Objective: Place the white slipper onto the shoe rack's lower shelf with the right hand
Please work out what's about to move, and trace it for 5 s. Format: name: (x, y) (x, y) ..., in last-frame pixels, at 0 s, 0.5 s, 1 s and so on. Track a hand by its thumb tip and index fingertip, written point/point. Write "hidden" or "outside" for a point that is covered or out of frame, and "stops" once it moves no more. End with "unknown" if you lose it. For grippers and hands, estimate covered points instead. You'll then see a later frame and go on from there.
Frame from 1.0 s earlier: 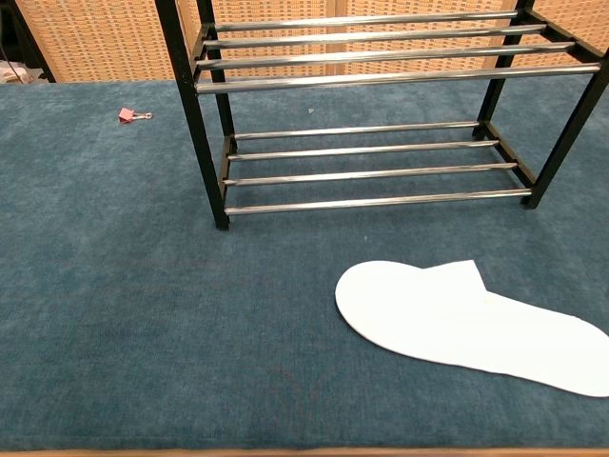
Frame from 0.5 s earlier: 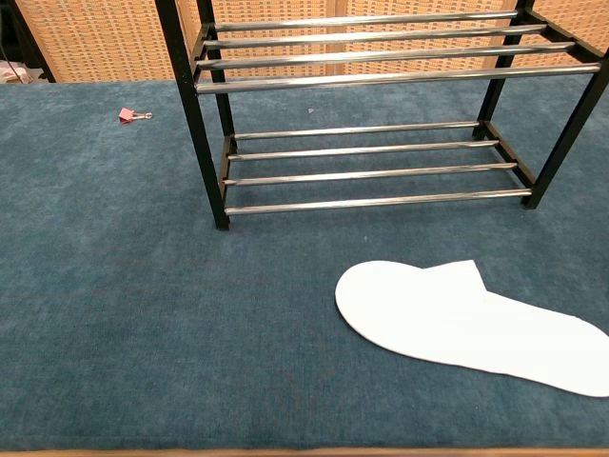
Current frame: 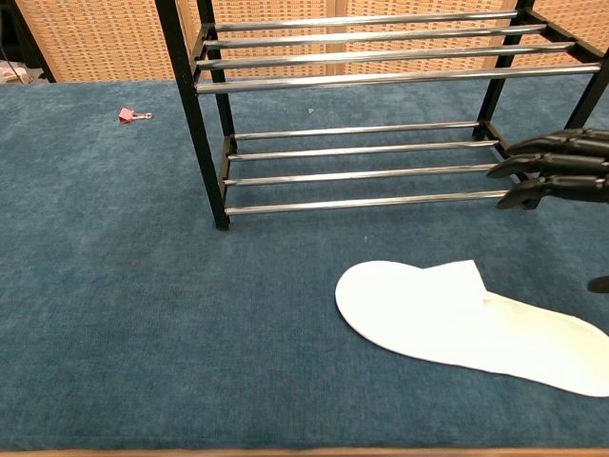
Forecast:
white slipper: (473, 327) (473, 327) (473, 327) (475, 319) (484, 282) (480, 259) (461, 246) (443, 233) (432, 212) (424, 198) (420, 184)
white and black robot hand: (588, 286)/(498, 206) (523, 305)/(435, 248) (477, 312)/(405, 272) (475, 303)/(427, 289) (495, 254)/(456, 234) (487, 224)/(457, 203) (458, 206)/(438, 189) (436, 192)/(423, 177) (426, 171)/(416, 156) (421, 157)/(413, 143) (419, 144)/(414, 131)

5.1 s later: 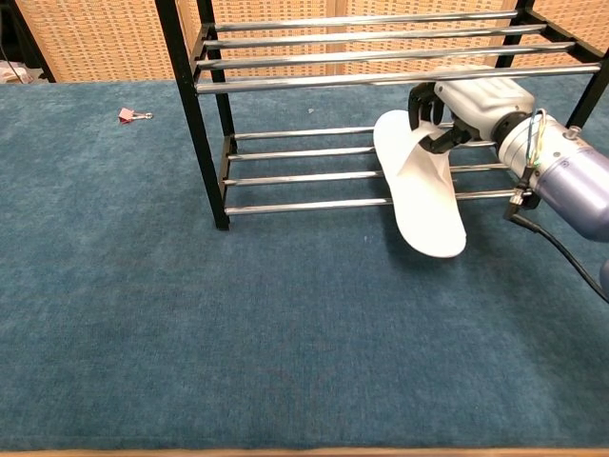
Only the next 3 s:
white slipper: (420, 181) (413, 163) (408, 173) stops
white and black robot hand: (419, 142)/(414, 129) (416, 124)/(411, 111) (402, 144)/(394, 104) (404, 157)/(390, 100) (416, 179)/(398, 116) (479, 216)/(451, 145) (553, 240)/(515, 162)

